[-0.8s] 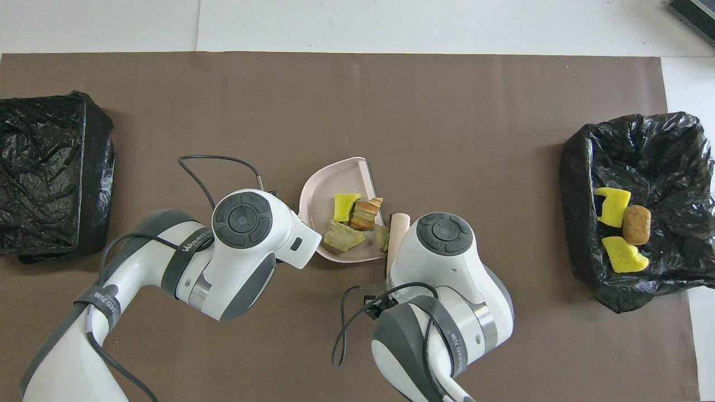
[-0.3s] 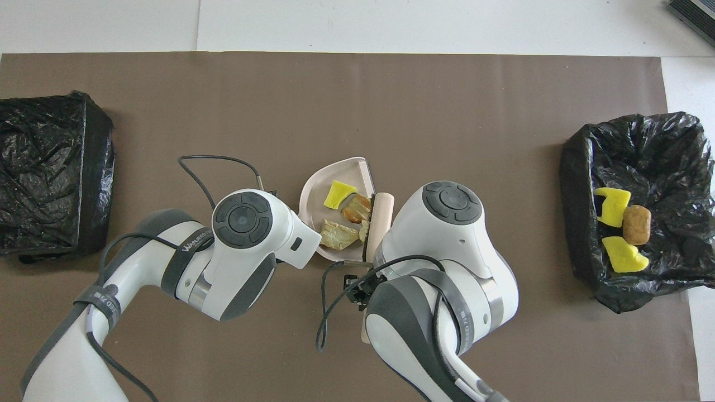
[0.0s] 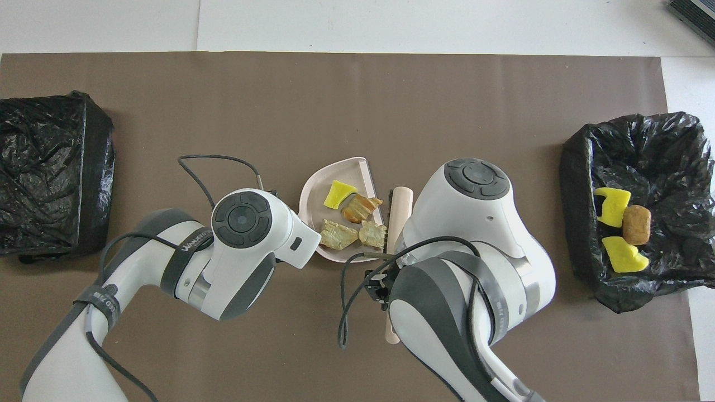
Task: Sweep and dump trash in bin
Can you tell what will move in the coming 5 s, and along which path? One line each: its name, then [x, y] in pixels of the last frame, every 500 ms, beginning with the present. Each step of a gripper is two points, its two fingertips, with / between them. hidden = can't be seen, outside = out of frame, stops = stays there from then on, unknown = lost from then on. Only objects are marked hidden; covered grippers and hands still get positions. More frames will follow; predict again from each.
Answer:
pale pink dustpan: [332, 212] [289, 189] [195, 190] [74, 198] [12, 203] [2, 199] [2, 192] hidden hidden hidden [28, 156]
beige hand brush: [397, 265] [426, 278] [401, 314] [387, 324] [382, 331] stops
yellow sponge piece: [340, 194] [294, 171] [205, 169] [84, 180] hidden hidden hidden hidden hidden [8, 191] hidden
orange striped bread piece: [359, 208] [316, 186] [229, 186] [110, 195] [13, 181] hidden hidden [65, 189] stops
angular beige food chunk: [337, 234] [292, 213] [196, 216] [80, 231] hidden hidden hidden [1, 211] [18, 223] [30, 232] [30, 232]
oblong beige food chunk: [373, 234] [331, 213] [240, 218] [122, 226] [23, 216] [2, 199] [16, 192] [2, 175] [26, 173] [44, 172] [44, 172]
robot's left gripper: [284, 232]/[281, 218] [234, 209]/[231, 195] [132, 208]/[130, 192] [9, 233]/[6, 216] outside outside outside outside outside outside outside
robot's right gripper: [399, 306]/[386, 305] [425, 320]/[411, 317] [401, 357]/[388, 356] [393, 360]/[380, 360] [385, 367]/[373, 367] [389, 372]/[376, 373] [395, 363]/[353, 365] [426, 322]/[376, 320] [476, 266]/[423, 257] [522, 219]/[464, 207] [586, 205]/[525, 184]

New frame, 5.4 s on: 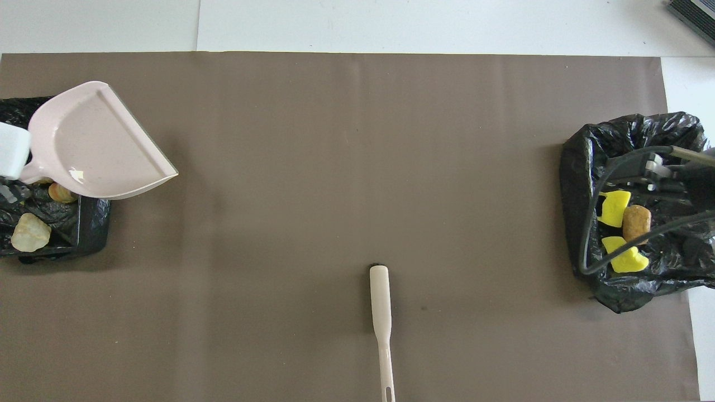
pale pink dustpan: [89, 145] [219, 144] [326, 154] [352, 152] [372, 162] [375, 172] [372, 175] stops
robot's left gripper: [16, 188]/[5, 174] [196, 189]/[182, 181] [321, 199]/[306, 197] [354, 189]/[339, 188] [379, 199]/[364, 198] [383, 205]/[369, 205] [386, 205]/[357, 206] [360, 186]/[322, 182] [275, 173]/[229, 163] [167, 161]/[107, 148] [61, 179]/outside
robot's right gripper: [669, 207]/[604, 184] outside/[670, 200] outside/[656, 201] outside/[649, 199] [714, 206]/[648, 199] [714, 206]/[648, 199] [713, 206]/[647, 200] [707, 206]/[641, 200] [706, 206]/[641, 200] stops

